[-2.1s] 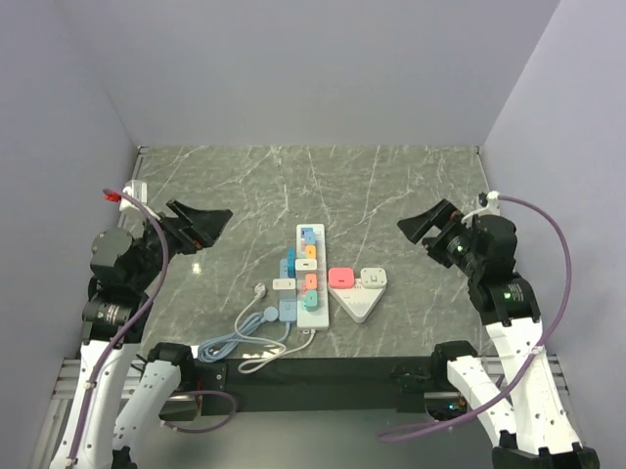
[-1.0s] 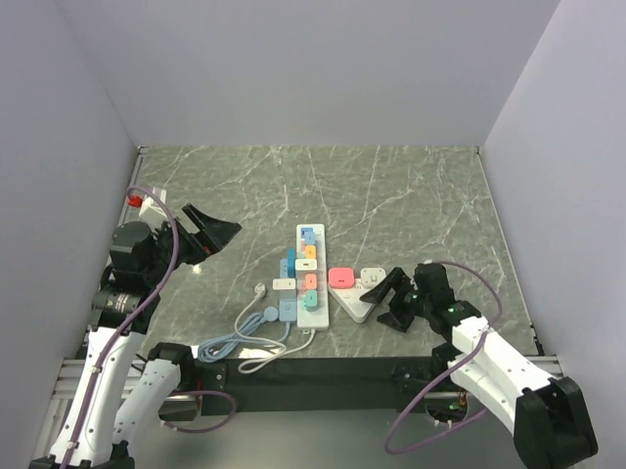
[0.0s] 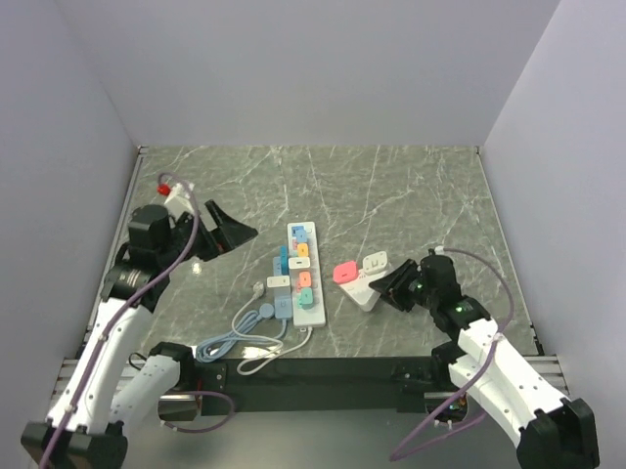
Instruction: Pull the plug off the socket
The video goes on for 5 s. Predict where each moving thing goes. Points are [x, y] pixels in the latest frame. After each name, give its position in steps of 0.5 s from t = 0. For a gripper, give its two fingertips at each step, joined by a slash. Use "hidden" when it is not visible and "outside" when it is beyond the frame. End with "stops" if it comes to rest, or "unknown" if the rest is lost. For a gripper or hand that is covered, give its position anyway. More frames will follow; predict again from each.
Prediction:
white triangular socket: [365, 286] [377, 282] [370, 279] [361, 287] [362, 283] [365, 268] [367, 251] [362, 247] [360, 239] [360, 236] [362, 232]
pink square plug: [345, 273] [355, 272] [343, 271] [330, 286] [331, 284] [336, 271] [339, 254] [333, 250] [333, 243] [334, 240] [335, 236]
white square plug: [376, 262] [381, 256] [371, 251] [355, 258] [353, 254] [356, 240] [360, 223] [354, 219] [352, 213] [352, 210] [353, 206]
robot's left gripper: [236, 240]/[256, 231] [290, 251]/[318, 246] [330, 244]/[359, 247] [323, 250]/[338, 267] [326, 268]/[336, 284] [334, 262]/[336, 264] [330, 230]/[348, 241] [326, 220]/[344, 235] [332, 238]/[342, 250] [338, 245]/[341, 247] [341, 239]/[344, 241]
robot's right gripper: [371, 284]/[377, 291] [382, 280]/[390, 285] [374, 277]/[382, 280] [366, 279]/[373, 281] [367, 276]/[373, 277] [373, 256]/[381, 258] [371, 242]/[380, 245] [366, 235]/[374, 238] [364, 229]/[372, 233] stops

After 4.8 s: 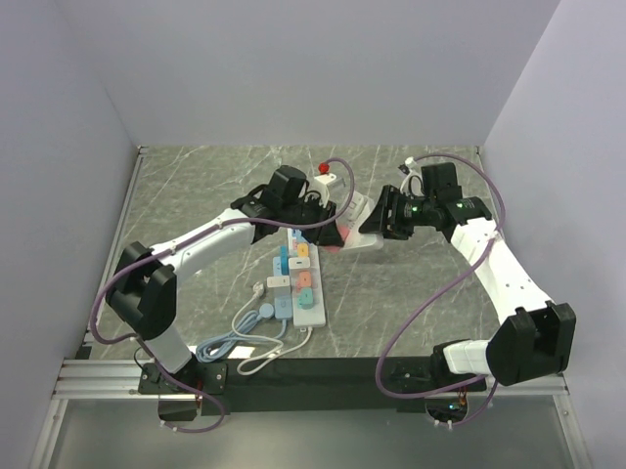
white triangular socket: [362, 233] [362, 230] [395, 237] [378, 230] [368, 226] [366, 226] [367, 228] [354, 246] [330, 263] [325, 258] [332, 249]
pink square plug: [335, 237] [335, 235] [294, 207] [199, 199] [181, 221] [175, 231] [175, 235] hidden hidden hidden hidden
white square plug: [353, 207] [353, 204] [391, 212] [375, 204] [364, 199] [363, 200] [361, 203] [344, 219] [316, 236] [312, 230] [319, 222]
robot's left gripper: [341, 241]/[344, 243] [339, 237]/[342, 240] [310, 192]/[315, 194] [202, 199]/[205, 196] [183, 217]/[184, 213] [170, 236]/[175, 218] [162, 250]/[171, 223] [245, 218]/[258, 209] [305, 213]/[310, 215] [315, 225]/[315, 229] [316, 223]/[318, 225]
robot's right gripper: [359, 230]/[371, 234] [362, 230]/[371, 233] [399, 237]/[410, 240] [377, 229]/[386, 233] [367, 225]/[376, 230] [366, 225]/[374, 230] [367, 227]/[375, 231] [357, 244]/[365, 247] [334, 259]/[340, 260] [330, 253]/[334, 254] [334, 245]/[341, 247]

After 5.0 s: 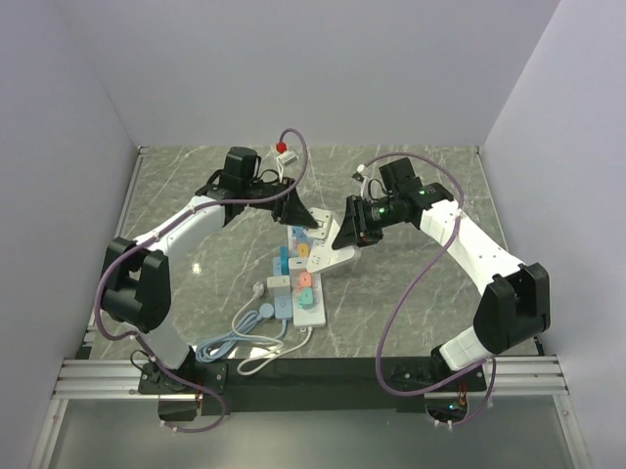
white triangular socket: [332, 249] [338, 244] [339, 242] [349, 239] [423, 240] [428, 233] [439, 229] [442, 232] [452, 227] stops
white square plug: [318, 223] [327, 217] [324, 214] [312, 211] [199, 199] [182, 219] [175, 221] [175, 217] hidden hidden hidden
robot's left gripper: [315, 224]/[317, 225] [330, 217]/[340, 222] [331, 223]/[334, 224] [316, 219]/[320, 220] [208, 202]/[211, 200] [188, 218]/[190, 215] [175, 226]/[181, 213] [167, 235]/[175, 217] [178, 229]/[186, 212] [224, 231]/[233, 218] [235, 235]/[245, 222]
robot's right gripper: [333, 246]/[341, 247] [338, 240]/[347, 243] [337, 241]/[345, 243] [352, 236]/[361, 240] [421, 233]/[429, 240] [429, 227]/[434, 236] [444, 222]/[446, 232] [446, 226]/[448, 236] [462, 223]/[462, 233] [461, 220]/[459, 231] [464, 226]/[460, 248]

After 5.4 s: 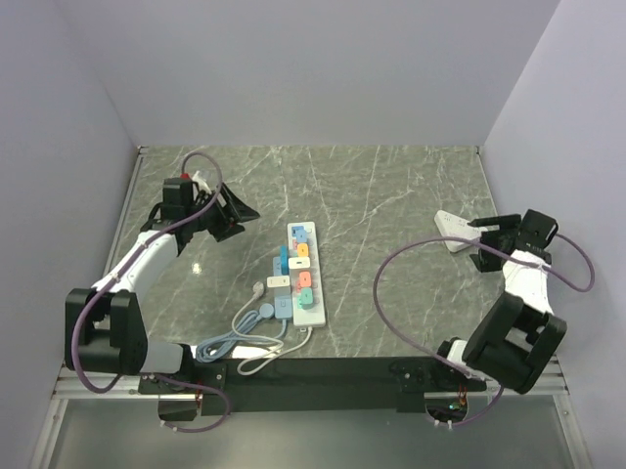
light blue power strip: [283, 288] [283, 288] [283, 288] [283, 288] [283, 288] [281, 283] [276, 269] [281, 249] [289, 235] [289, 231] [287, 227]
blue square plug: [285, 259] [285, 259] [285, 259] [283, 260] [282, 260] [280, 254] [270, 242] [268, 223] [271, 210] [269, 208] [254, 212]
white charger block: [279, 285] [279, 285] [279, 285] [279, 285] [279, 285] [275, 281] [263, 273] [264, 256] [269, 244] [270, 241] [269, 233]
robot's left gripper: [244, 228]/[258, 214] [263, 232]/[283, 224] [267, 249]/[289, 244] [277, 254]/[285, 253] [281, 257]/[291, 256] [280, 255]/[284, 254] [268, 232]/[272, 231] [264, 217]/[267, 215] [269, 207]/[271, 205] [268, 204]/[271, 202] [248, 207]/[251, 205]
robot's right gripper: [469, 225]/[471, 254] [385, 246]/[406, 263] [327, 267]/[356, 268] [328, 263]/[357, 264] [327, 264]/[356, 265] [322, 265]/[351, 266] [295, 253]/[320, 252] [283, 252]/[305, 247] [277, 260]/[299, 252] [283, 258]/[291, 255] [267, 259]/[277, 258]

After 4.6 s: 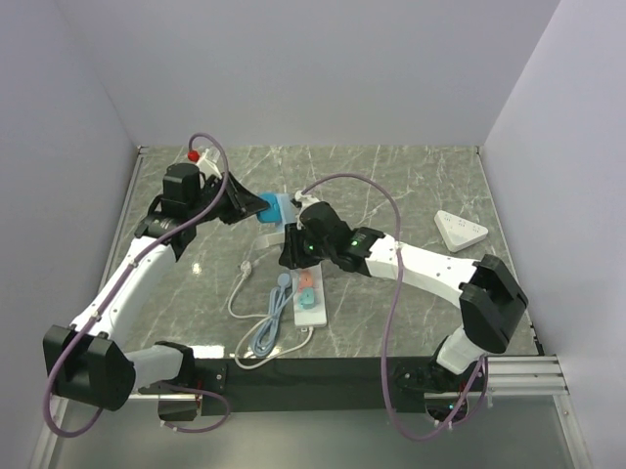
light blue power strip: [289, 231] [287, 226] [286, 230] [274, 240] [271, 239] [269, 235] [274, 236] [279, 246] [281, 252] [285, 253] [292, 250]
blue square plug: [268, 208] [249, 214] [218, 209] [178, 219] [187, 221] [202, 223] [206, 224] [206, 224] hidden hidden hidden
white charger block: [270, 240] [269, 230] [266, 236] [256, 252] [253, 250] [250, 246] [256, 244] [258, 253] hidden hidden hidden
robot's left gripper: [264, 205]/[267, 203] [245, 211]/[248, 210] [201, 197]/[204, 195] [172, 219]/[174, 216] [168, 227]/[176, 215] [177, 213]/[190, 196] [226, 218]/[241, 214] [257, 243]/[273, 256] [261, 247]/[277, 267] [272, 258]/[278, 265] [266, 252]/[273, 260]
robot's right gripper: [281, 259]/[290, 257] [276, 256]/[285, 256] [275, 259]/[284, 259] [270, 274]/[279, 271] [272, 275]/[280, 272] [268, 270]/[277, 268] [271, 269]/[280, 268] [281, 276]/[289, 275] [287, 282]/[295, 281] [287, 283]/[294, 283] [294, 281]/[302, 281]

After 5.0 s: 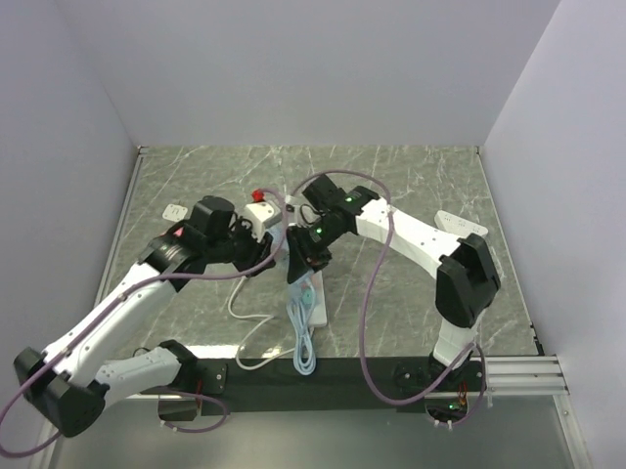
light blue power strip: [288, 251] [355, 234] [411, 212] [440, 208] [451, 208] stops
white charger block: hidden [246, 222] hidden hidden hidden [180, 221] [182, 224] stops
white power strip with colourful plugs: [307, 275] [309, 272] [312, 258] [312, 258] [312, 258] [312, 258] [312, 258] [312, 258] [312, 258] [313, 262] [309, 276]
robot's left gripper: [268, 254]/[274, 261] [245, 225]/[254, 230] [202, 204]/[213, 204] [195, 207]/[205, 205] [180, 217]/[188, 212] [178, 216]/[186, 211] [171, 225]/[189, 211] [174, 207]/[180, 202] [254, 259]/[254, 259] [274, 265]/[274, 265] [283, 244]/[283, 244]
robot's right gripper: [290, 281]/[298, 281] [348, 263]/[357, 265] [396, 239]/[405, 244] [432, 242]/[441, 248] [441, 221]/[454, 231] [434, 209]/[457, 228] [387, 212]/[414, 225] [372, 233]/[372, 233] [365, 242]/[365, 242] [353, 264]/[353, 264] [325, 292]/[325, 292]

